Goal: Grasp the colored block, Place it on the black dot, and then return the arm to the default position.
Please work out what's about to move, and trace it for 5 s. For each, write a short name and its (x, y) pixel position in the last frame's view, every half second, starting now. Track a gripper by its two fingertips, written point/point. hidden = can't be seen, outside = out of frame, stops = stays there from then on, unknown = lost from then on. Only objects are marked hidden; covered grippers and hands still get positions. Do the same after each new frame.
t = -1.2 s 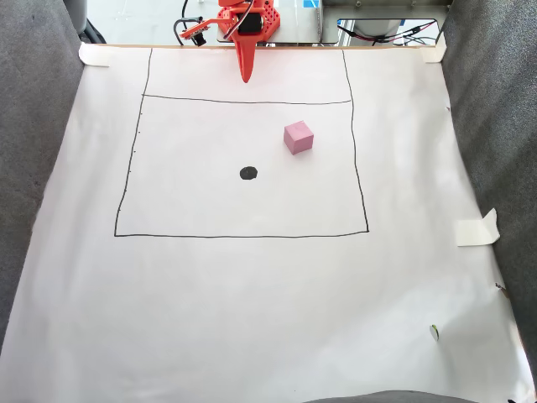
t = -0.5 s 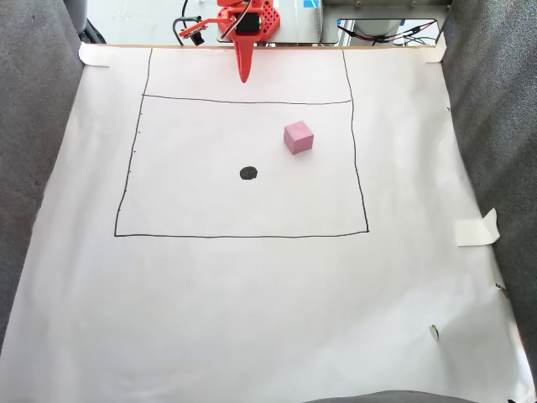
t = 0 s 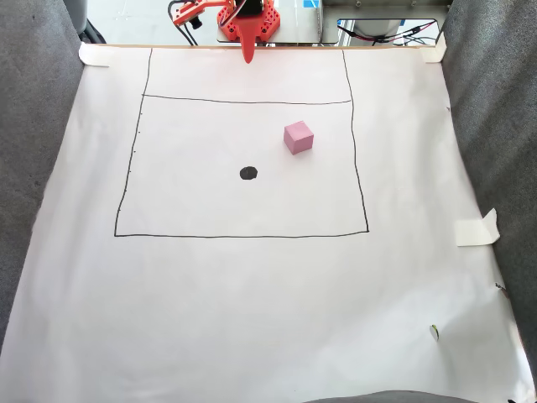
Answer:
pink cube block: (299, 137) (299, 137) (299, 137) (299, 137) (299, 137) (299, 137) (299, 137) (297, 135) (293, 133) (278, 138) (256, 149)
gripper: (248, 63)/(248, 63) (269, 91)/(269, 92) (288, 112)/(288, 113) (296, 115)/(297, 115) (295, 115)/(304, 135) (291, 114)/(303, 141) (288, 117)/(298, 144) (288, 120)/(296, 140) (289, 124)/(292, 132) (277, 129)/(277, 137) (257, 144)/(254, 151)

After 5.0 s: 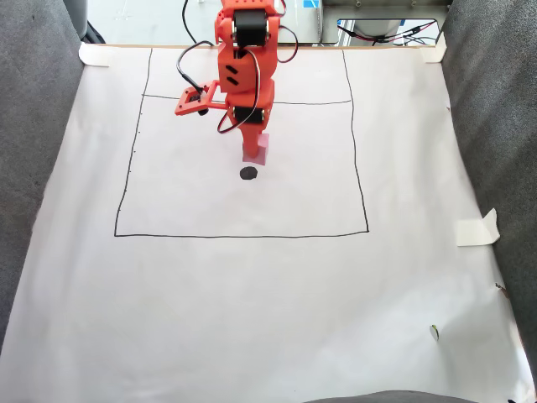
pink cube block: (256, 149) (250, 159) (245, 164) stops
gripper: (257, 144)/(254, 151) (252, 156)/(248, 163) (248, 159)/(245, 167) (247, 160)/(243, 168) (248, 160)/(245, 168) (250, 157)/(243, 177) (250, 144)/(239, 175) (266, 84)/(265, 86) (248, 74)/(248, 74) (241, 88)/(241, 88) (245, 85)/(245, 85)

